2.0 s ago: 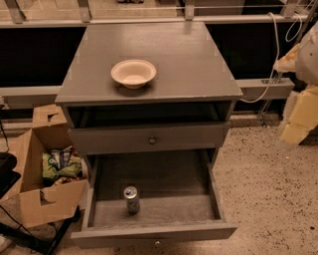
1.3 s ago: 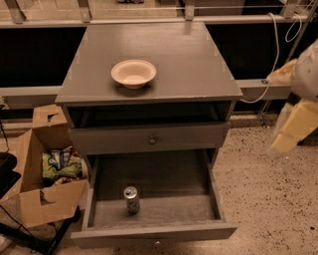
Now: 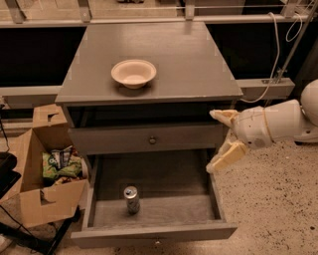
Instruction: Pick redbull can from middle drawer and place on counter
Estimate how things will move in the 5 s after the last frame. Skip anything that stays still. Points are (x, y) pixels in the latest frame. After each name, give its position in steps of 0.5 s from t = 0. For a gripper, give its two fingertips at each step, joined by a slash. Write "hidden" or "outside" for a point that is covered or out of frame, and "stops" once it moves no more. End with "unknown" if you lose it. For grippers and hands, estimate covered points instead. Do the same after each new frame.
silver redbull can: (132, 200) (132, 200) (132, 200) (132, 200) (132, 200) (132, 200) (132, 200) (135, 195) (145, 181) (162, 147) (164, 98)
yellow-fingered robot gripper: (210, 113)/(208, 169) (186, 129)/(184, 182) (162, 144)/(161, 194) (150, 158)/(147, 203) (140, 166)/(137, 210) (131, 173)/(129, 214) (126, 180)/(124, 213) (126, 181)/(125, 199) (136, 168)/(135, 182) (152, 132)/(150, 144) (155, 80)/(152, 91)

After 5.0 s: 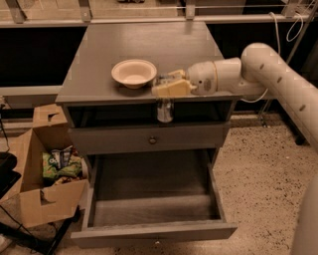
silver redbull can: (164, 98) (156, 50) (149, 34) (143, 32) (131, 42) (126, 44) stops
yellow-fingered robot gripper: (155, 80)/(152, 91) (145, 33)/(141, 39) (138, 18)/(134, 22) (133, 18)/(129, 22) (121, 29)/(117, 33) (116, 32)/(111, 37) (114, 33)/(109, 38) (116, 32)/(107, 40) (121, 29)/(100, 47) (138, 22)/(115, 43) (155, 14)/(130, 39)

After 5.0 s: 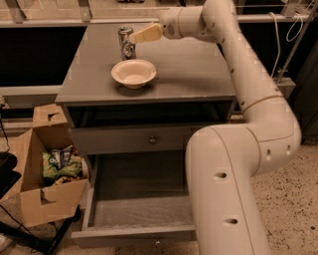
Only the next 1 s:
yellow-fingered robot gripper: (155, 14)/(130, 39) (176, 6)/(153, 30) (193, 0)/(170, 11)

